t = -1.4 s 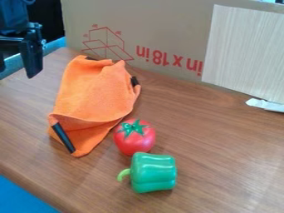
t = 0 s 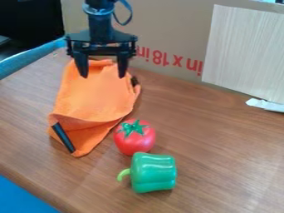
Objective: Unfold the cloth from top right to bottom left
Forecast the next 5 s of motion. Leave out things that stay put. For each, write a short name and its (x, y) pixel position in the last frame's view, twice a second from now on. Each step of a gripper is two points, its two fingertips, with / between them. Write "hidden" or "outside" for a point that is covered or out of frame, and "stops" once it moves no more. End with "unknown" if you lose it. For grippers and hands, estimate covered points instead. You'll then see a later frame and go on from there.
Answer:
orange cloth: (93, 103) (93, 103) (93, 103) (93, 103) (92, 103) (91, 103) (89, 103) (84, 103) (77, 104) (69, 104) (60, 107)
black robot gripper: (85, 77)/(121, 77) (97, 76)/(131, 74) (109, 76)/(142, 72) (112, 81)/(143, 78) (110, 80)/(137, 77) (104, 73)/(122, 71) (97, 67)/(106, 66) (75, 70)/(81, 68) (43, 78)/(49, 77) (11, 86)/(17, 85) outside

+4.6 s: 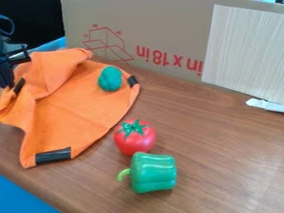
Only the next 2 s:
orange cloth: (68, 104) (58, 108) (44, 110) (36, 111) (35, 111)
green toy broccoli: (110, 79) (110, 79) (100, 79) (94, 80) (92, 80)

